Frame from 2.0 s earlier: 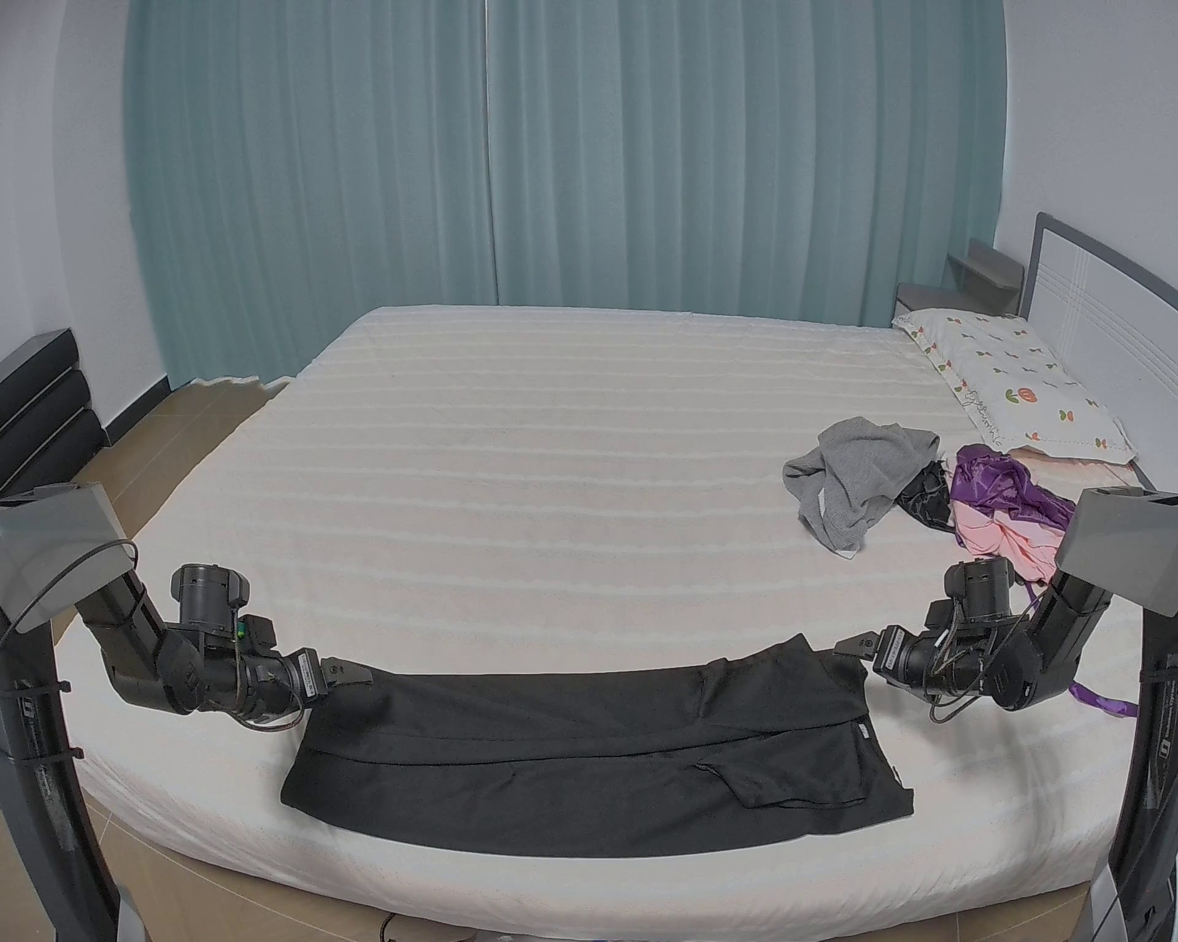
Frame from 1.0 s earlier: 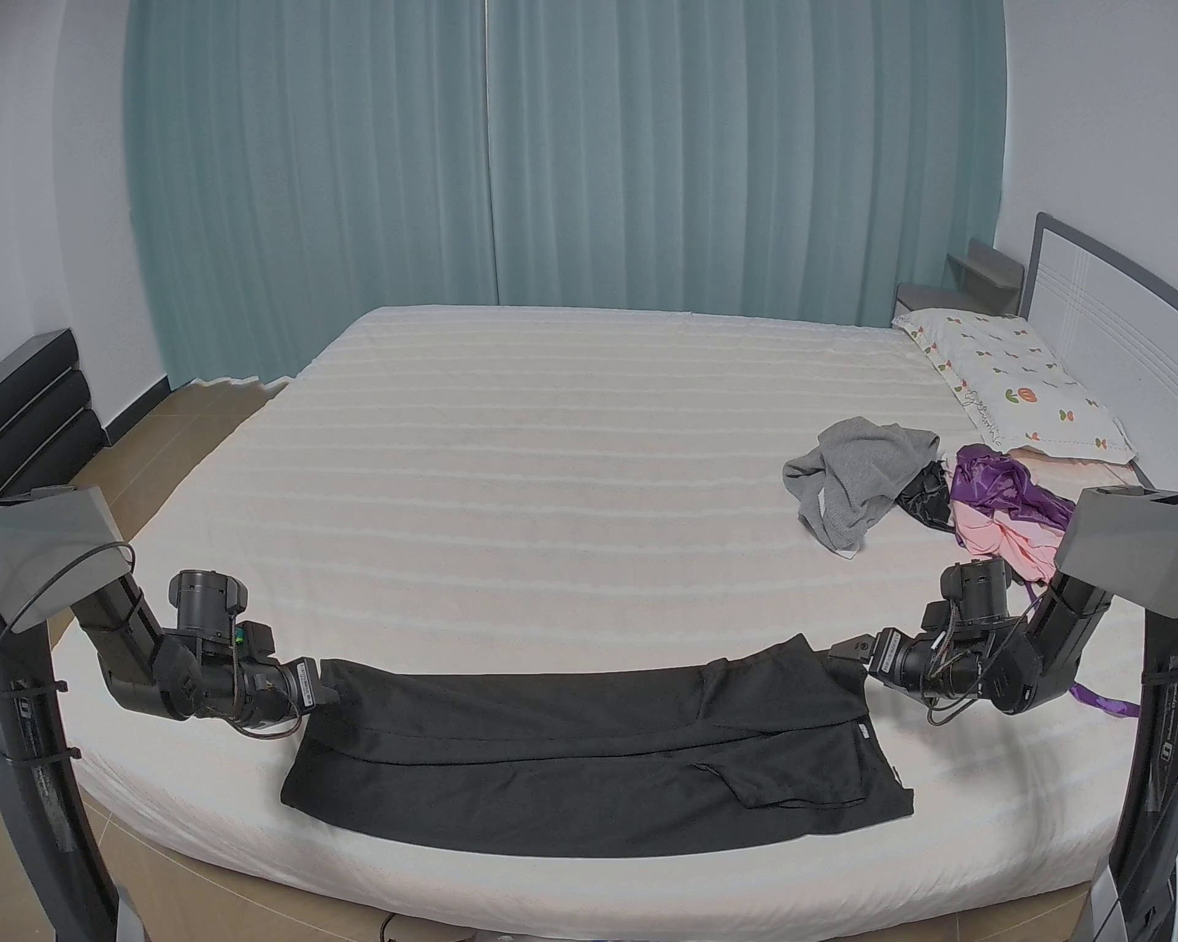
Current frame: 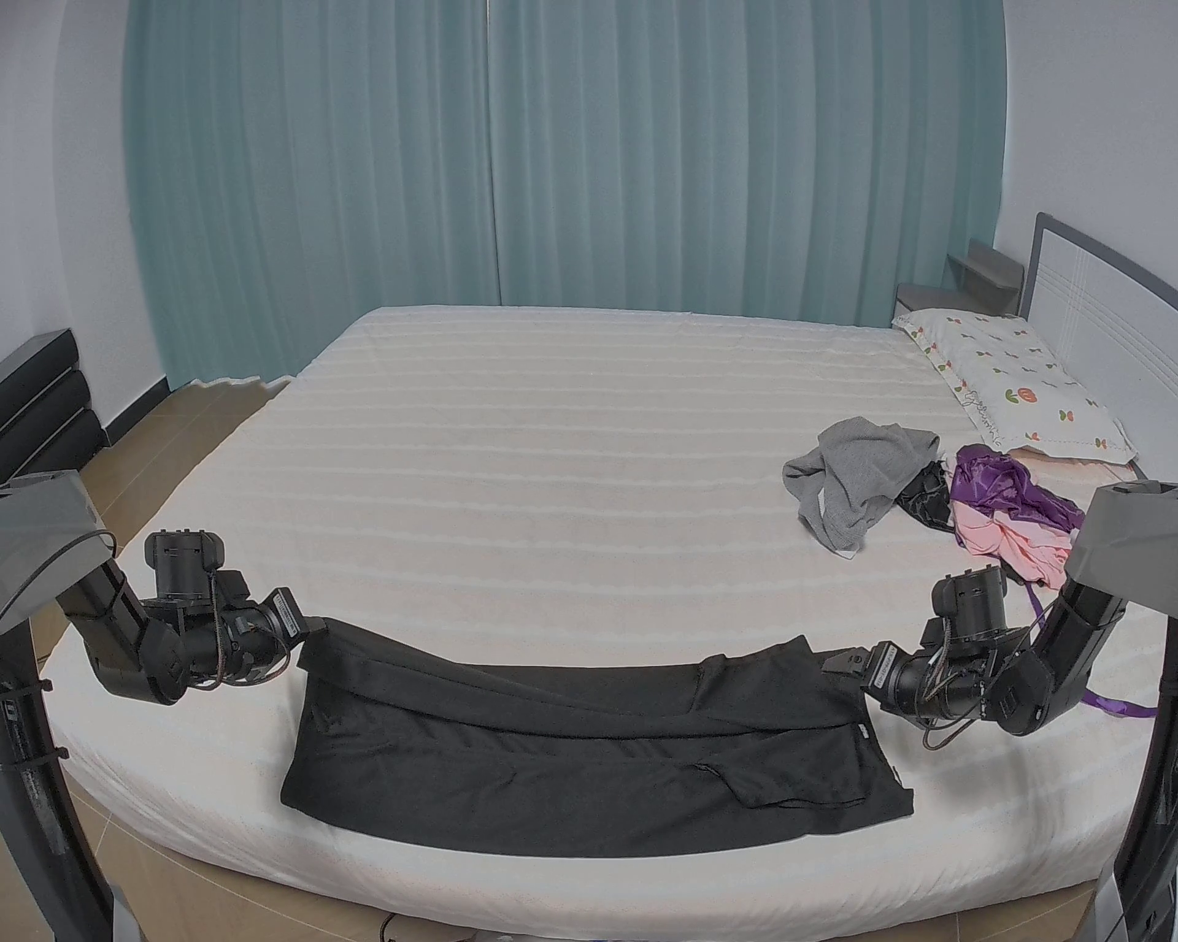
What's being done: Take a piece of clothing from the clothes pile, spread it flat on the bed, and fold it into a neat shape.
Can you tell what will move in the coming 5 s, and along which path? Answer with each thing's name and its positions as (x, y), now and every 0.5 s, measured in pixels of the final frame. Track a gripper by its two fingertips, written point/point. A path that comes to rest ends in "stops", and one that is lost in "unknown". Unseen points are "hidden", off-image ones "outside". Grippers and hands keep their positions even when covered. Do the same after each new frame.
black garment: (596, 745) (596, 745) (596, 745) (598, 746) (599, 748) (600, 749) (600, 749) (599, 748) (592, 739) (583, 718) (587, 714)
robot's left gripper: (319, 629)/(322, 626) (321, 631)/(324, 628) (321, 639)/(324, 636) (304, 676)/(354, 638) (314, 692)/(365, 668) (316, 680)/(369, 666) (333, 684)/(360, 677) (334, 679)/(337, 678) (316, 626)/(319, 624) (304, 573)/(306, 570) (315, 565)/(317, 563)
robot's right gripper: (828, 668)/(883, 705) (837, 697)/(842, 700) (844, 662)/(847, 664) (844, 668)/(847, 671) (844, 670)/(847, 673) (844, 672)/(847, 674) (842, 675)/(845, 677) (844, 668)/(847, 670) (854, 634)/(856, 636) (852, 600)/(855, 603) (845, 569)/(847, 571)

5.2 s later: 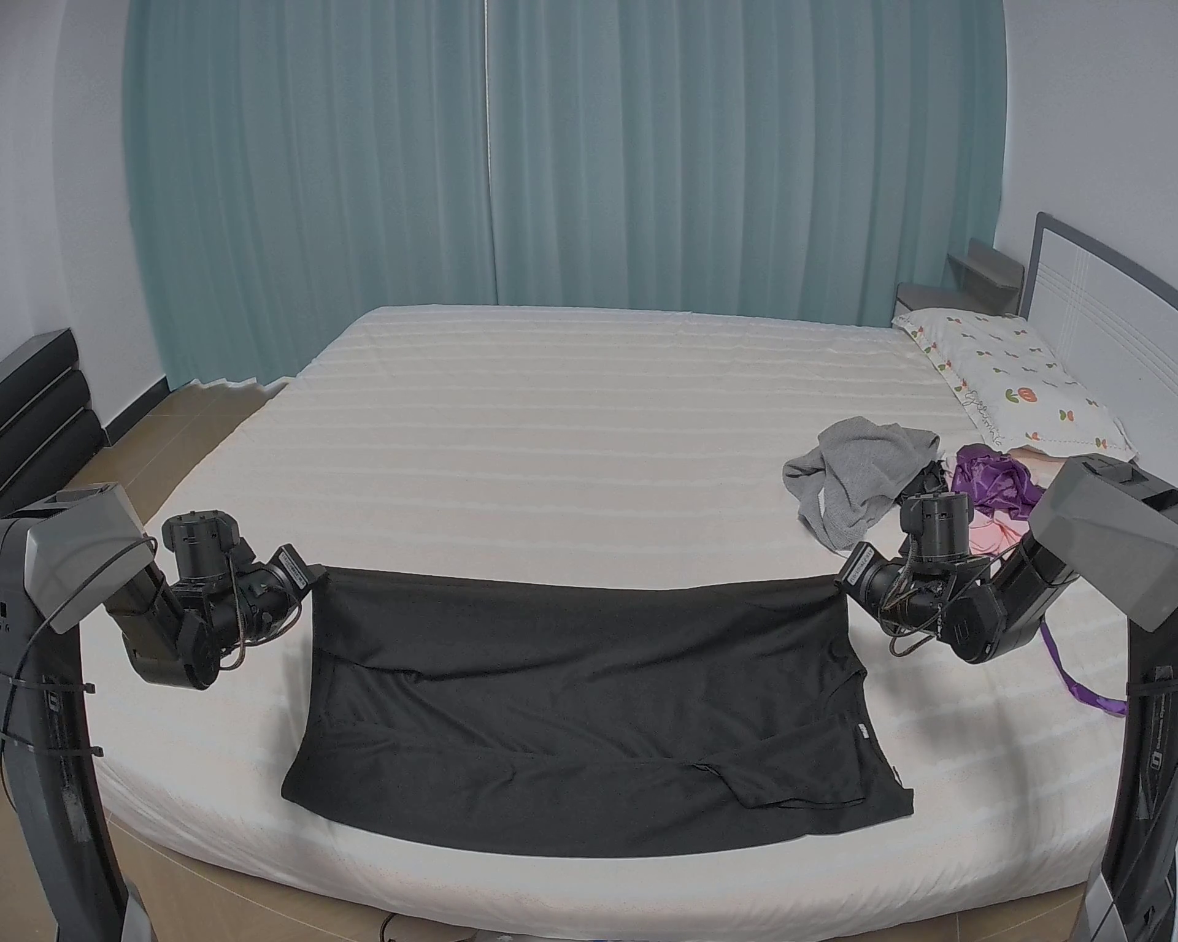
black garment: (589, 712) (593, 726) (596, 740) (600, 754) stops
robot's left gripper: (320, 574)/(322, 571) (317, 618)/(320, 616) (314, 672)/(316, 670) (310, 706)/(319, 700) (286, 697)/(337, 664) (307, 675)/(362, 645) (321, 654)/(324, 652) (321, 645)/(324, 642) (299, 669)/(347, 627) (295, 675)/(344, 632) (292, 676)/(341, 632)
robot's right gripper: (843, 580)/(845, 583) (859, 627)/(862, 629) (864, 682)/(867, 684) (859, 713)/(865, 716) (843, 671)/(896, 706) (851, 655)/(902, 693) (851, 655)/(903, 692) (843, 652)/(896, 689) (812, 658)/(868, 692) (842, 687)/(845, 689) (825, 669)/(878, 703)

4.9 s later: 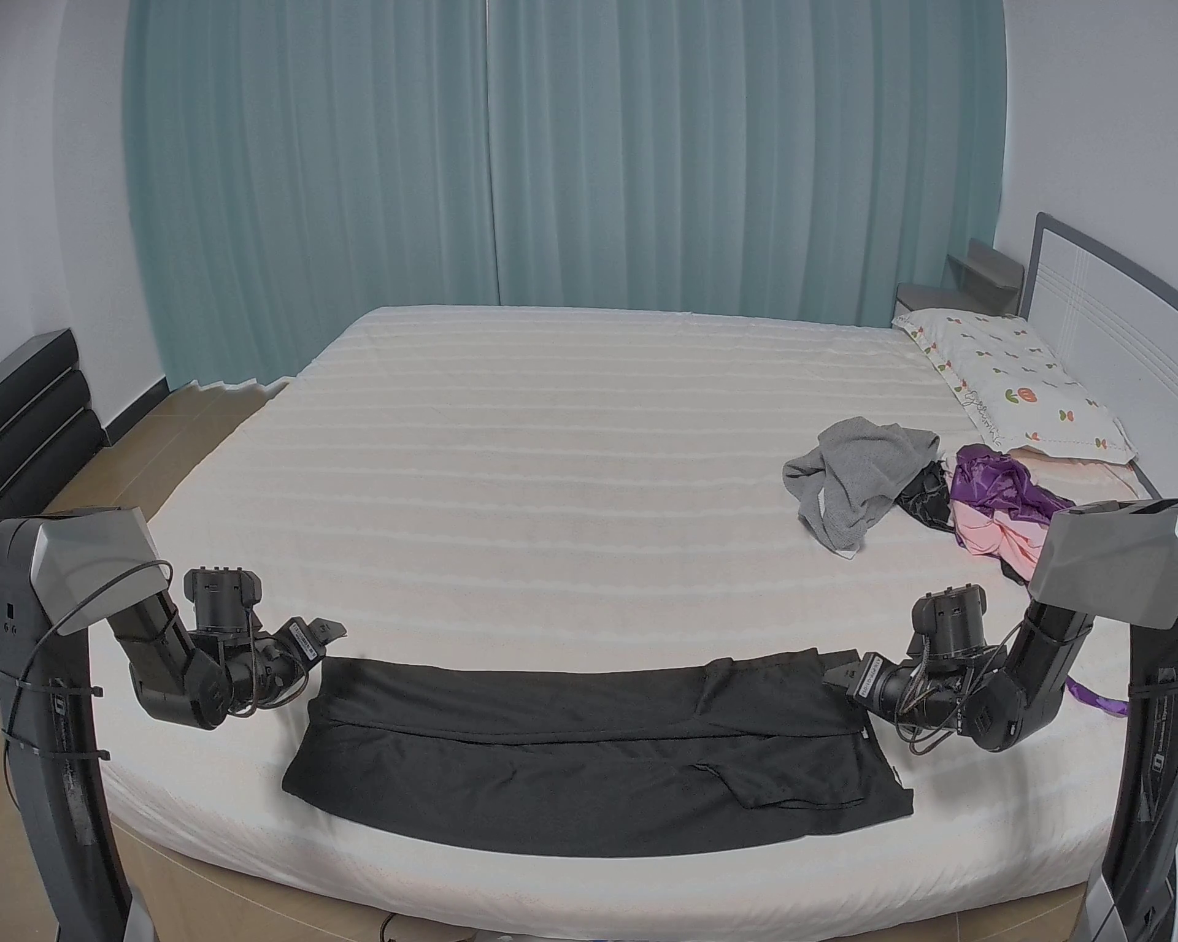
black garment: (600, 752) (600, 752) (600, 752) (600, 743) (600, 728) (600, 718) (600, 712) (600, 712) (600, 712) (599, 708) (598, 697)
robot's left gripper: (292, 675)/(341, 632) (294, 679)/(341, 636) (292, 681)/(339, 636) (291, 682)/(336, 637) (293, 690)/(339, 646) (292, 738)/(347, 706) (312, 735)/(321, 731) (303, 746)/(307, 744) (274, 748)/(333, 718) (291, 721)/(336, 671) (294, 719)/(338, 670)
robot's right gripper: (829, 679)/(869, 703) (866, 653)/(923, 693) (897, 627)/(957, 668) (881, 648)/(938, 694) (879, 675)/(933, 723) (867, 668)/(921, 714) (861, 678)/(916, 723) (864, 684)/(920, 728) (854, 688)/(910, 731) (802, 694)/(859, 738) (756, 695)/(813, 742)

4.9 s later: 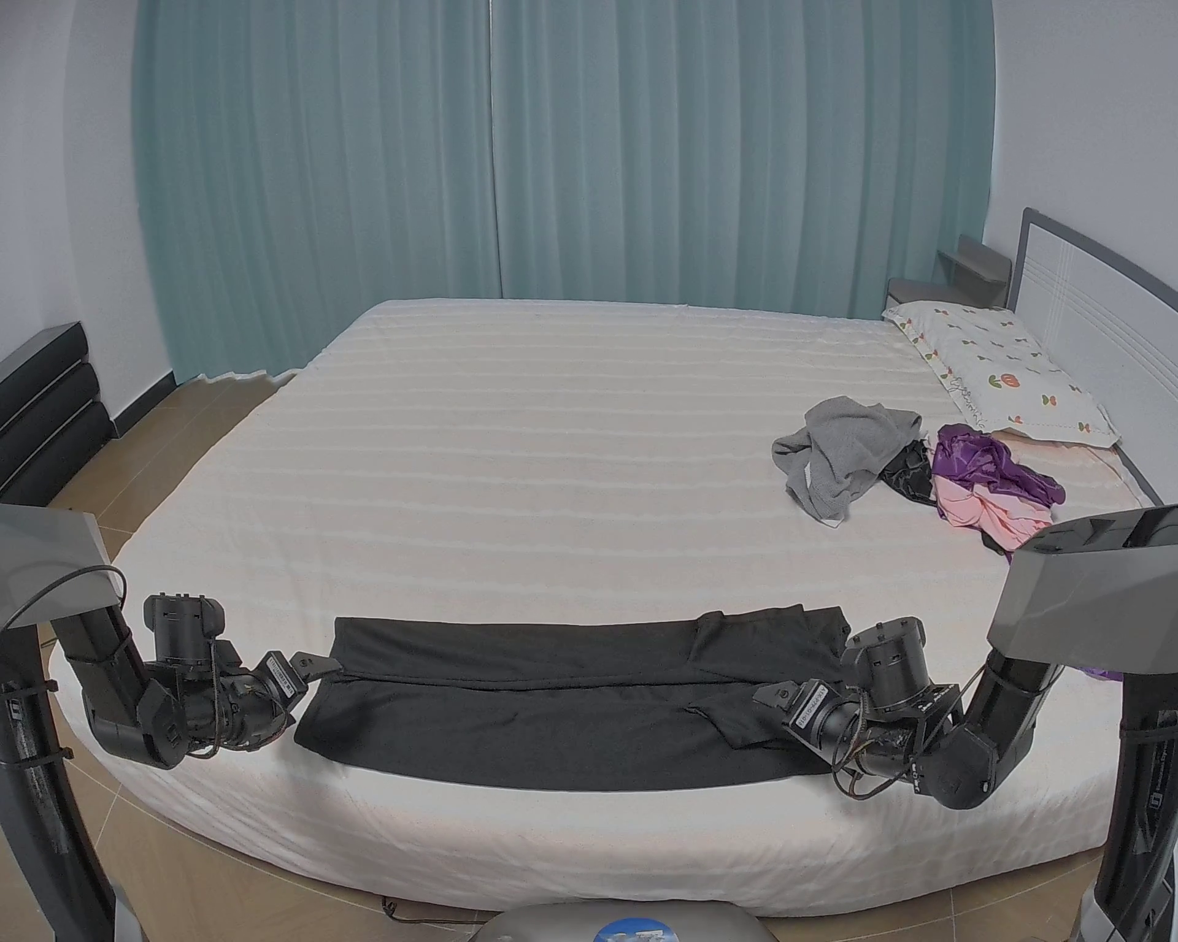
robot's right gripper: (762, 697)/(820, 743) (745, 680)/(799, 732) (745, 697)/(803, 747) (745, 688)/(800, 737) (777, 712)/(780, 715) (779, 726)/(785, 730) (768, 687)/(828, 738) (753, 640)/(811, 694) (726, 673)/(788, 720) (745, 657)/(805, 706) (777, 637)/(832, 690)

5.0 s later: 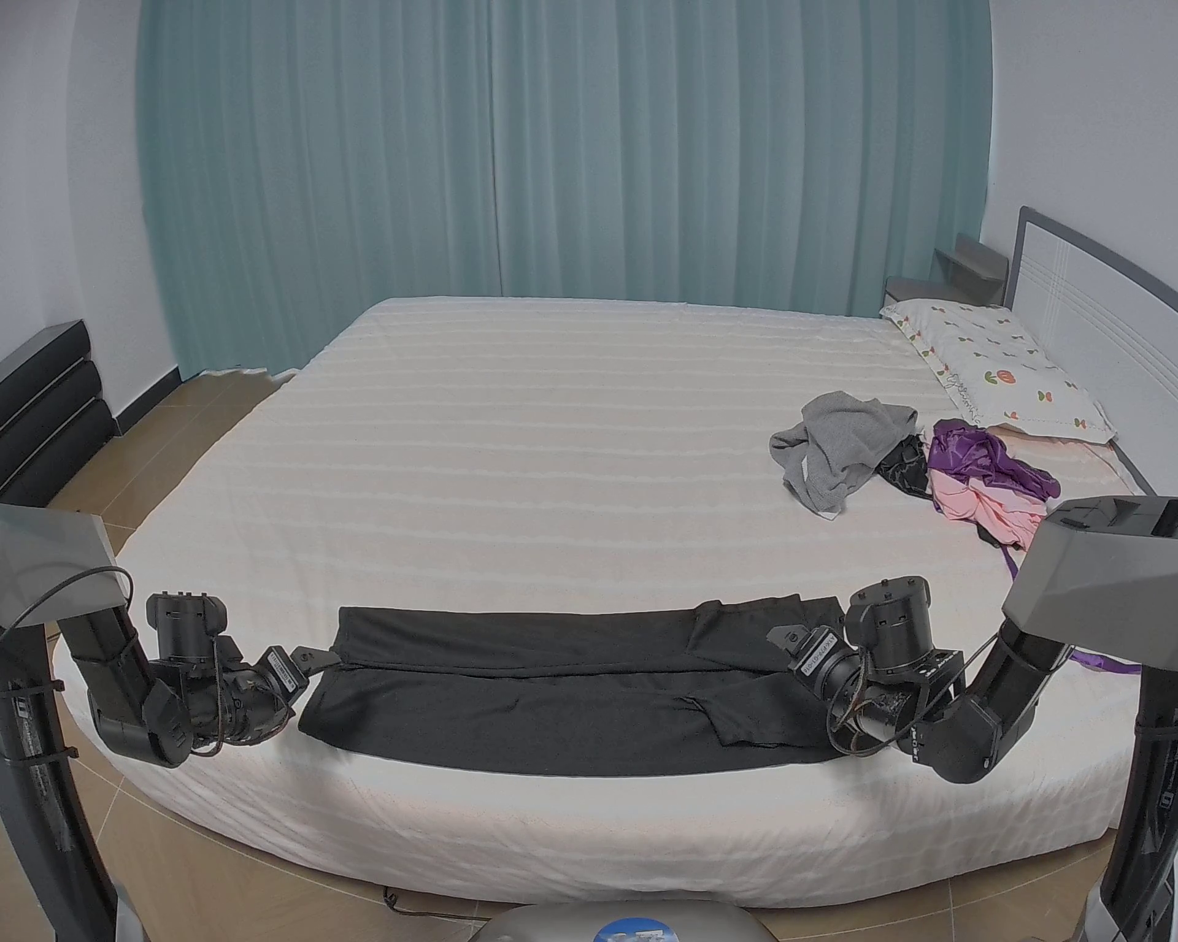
black garment: (598, 688) (598, 688) (598, 688) (598, 688) (598, 688) (598, 684) (594, 666) (566, 666) (537, 666) (484, 667) (433, 668)
robot's left gripper: (293, 711)/(337, 662) (294, 662)/(339, 614) (322, 651)/(379, 628) (331, 664)/(388, 644) (355, 657)/(360, 656) (354, 656)/(359, 654) (359, 642)/(365, 640) (365, 625)/(371, 623) (383, 609)/(389, 606) (393, 610)/(399, 607) (427, 597)/(433, 595)
robot's right gripper: (777, 637)/(832, 690) (777, 637)/(833, 691) (778, 642)/(835, 694) (775, 641)/(833, 693) (781, 639)/(837, 692) (795, 634)/(849, 689) (797, 627)/(849, 682) (808, 620)/(859, 676) (808, 620)/(859, 676) (806, 621)/(858, 678) (799, 628)/(852, 683)

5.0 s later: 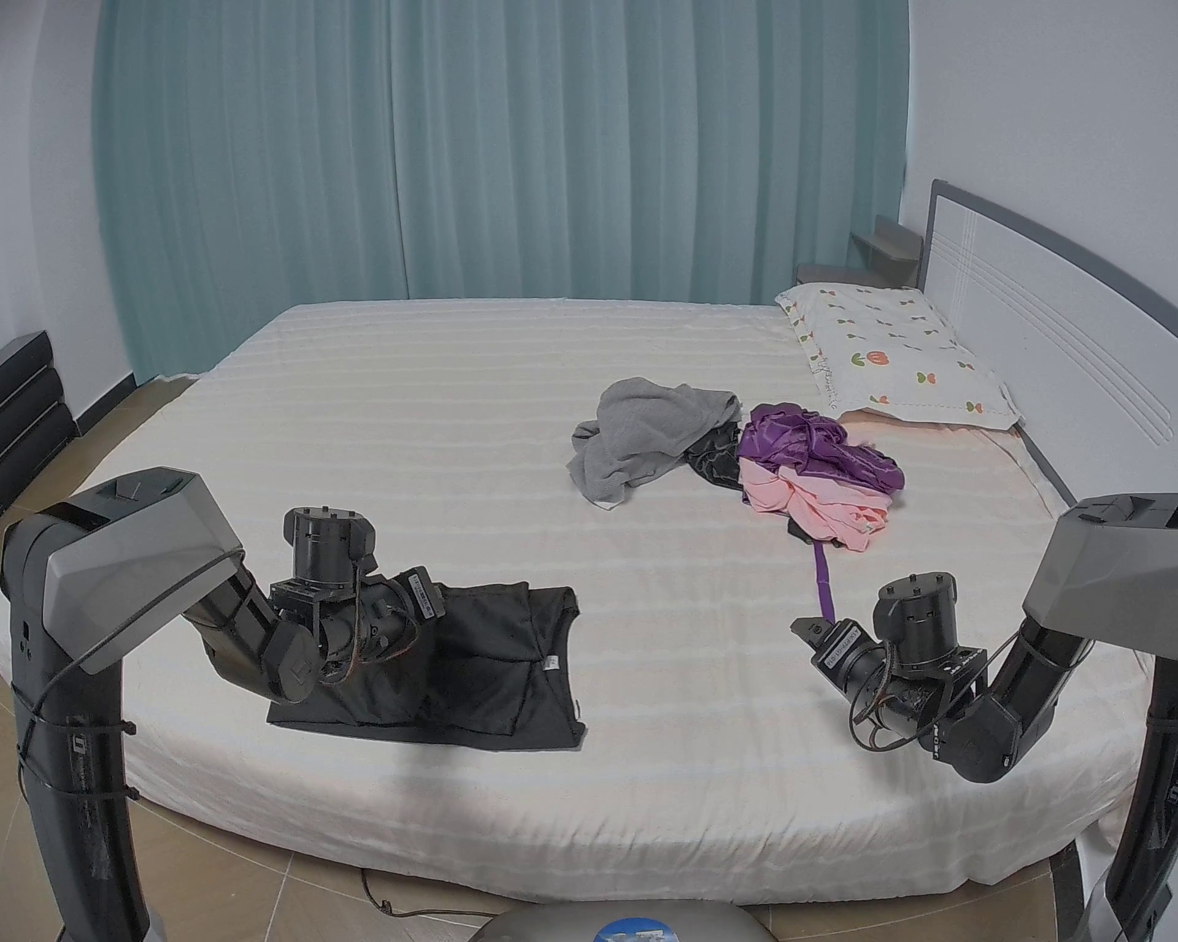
black garment: (433, 668) (402, 672) (396, 675) (396, 675) (424, 677) (460, 679) (535, 681) (611, 684) (628, 689) stops
robot's left gripper: (427, 597)/(433, 595) (455, 602)/(461, 599) (442, 631)/(507, 599) (427, 634)/(481, 581) (357, 619)/(393, 558) (359, 637)/(395, 579) stops
robot's right gripper: (799, 628)/(852, 683) (794, 635)/(849, 687) (791, 636)/(849, 686) (808, 626)/(867, 673) (841, 595)/(903, 634) (773, 605)/(842, 637) (697, 636)/(773, 659) (684, 665)/(764, 673) (694, 677)/(775, 682) (754, 689)/(834, 693) (751, 671)/(829, 681)

